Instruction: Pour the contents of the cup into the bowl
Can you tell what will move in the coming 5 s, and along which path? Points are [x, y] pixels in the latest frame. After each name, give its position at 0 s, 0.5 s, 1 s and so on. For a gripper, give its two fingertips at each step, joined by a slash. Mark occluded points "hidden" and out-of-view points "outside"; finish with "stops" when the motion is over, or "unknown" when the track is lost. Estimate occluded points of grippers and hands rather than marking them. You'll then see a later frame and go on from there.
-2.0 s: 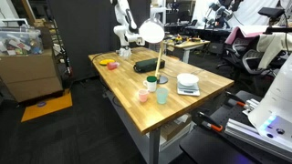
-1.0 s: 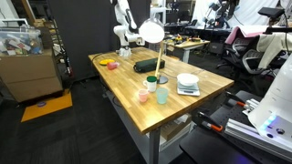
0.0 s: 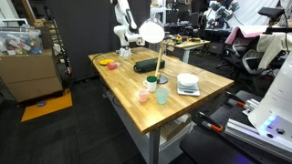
gripper: [202, 36]/[197, 38] [198, 39]/[192, 40] [183, 53]/[177, 56] [182, 54]/[176, 57] [181, 64]/[175, 68] [178, 72]/[173, 77] [178, 71]/[173, 76] [179, 77]/[175, 83] [174, 83]/[169, 89] stops

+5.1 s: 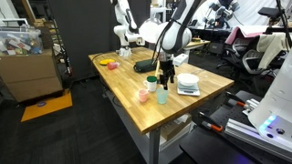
gripper: [171, 83]/[166, 89] [166, 86]/[160, 92] [164, 86]/[158, 92] [164, 87]/[158, 93] [165, 87]/[159, 93] [163, 85]/[157, 90] [166, 83]/[160, 88] [170, 84]/[163, 90] [168, 83]/[163, 89] [169, 89]/[163, 95] [168, 90]/[163, 96]

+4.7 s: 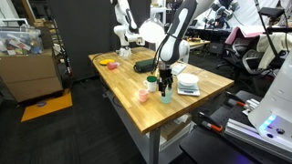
teal plastic cup: [167, 95] [167, 95] [168, 95] [173, 92] [178, 83] [184, 72] [186, 69] [186, 62] [186, 55] stops
gripper: [169, 90]/[163, 96] [168, 91]/[163, 96] [169, 90]/[165, 95] [174, 89]/[169, 93] [181, 78]/[176, 82] [188, 66]/[181, 69] [190, 65]/[182, 68] [189, 60]/[181, 62] [190, 52]/[182, 54] stops

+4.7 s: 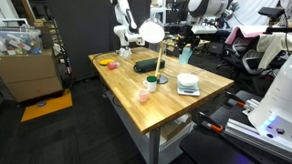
teal plastic cup: [185, 56] [186, 54] [187, 52] [187, 52] [187, 54] [186, 56] [186, 56] [183, 52] [184, 52] [185, 53] [185, 45]
gripper: [190, 53]/[181, 54] [190, 52]/[181, 52] [192, 50]/[183, 51] [192, 50]/[183, 51] [192, 53]/[183, 54] [191, 53]/[182, 56] [191, 53]/[182, 56] [187, 50]/[178, 52] [189, 51]/[180, 53] [188, 51]/[180, 53] [188, 41]/[180, 44]

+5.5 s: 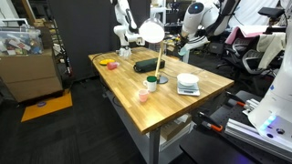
teal plastic cup: [184, 50] [184, 51] [185, 55] [188, 57] [190, 59] [190, 60] stops
gripper: [187, 47]/[179, 51] [188, 47]/[180, 51] [187, 52]/[180, 57] [190, 50]/[183, 57] [193, 55]/[187, 62] [193, 52]/[186, 59] [195, 55]/[188, 63] stops

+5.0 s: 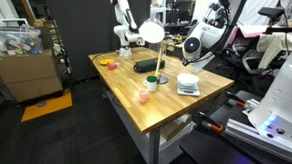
teal plastic cup: [191, 62] [191, 64] [190, 65] [188, 67] [186, 69] [185, 69] stops
gripper: [194, 57]/[187, 64] [196, 60]/[187, 66] [194, 60]/[186, 66] [191, 62]/[184, 68] [191, 63]/[184, 70] [190, 63]/[183, 70] [190, 62]/[184, 69] [190, 61]/[184, 68] [190, 60]/[184, 67] [190, 58]/[184, 66] [189, 57]/[184, 65]

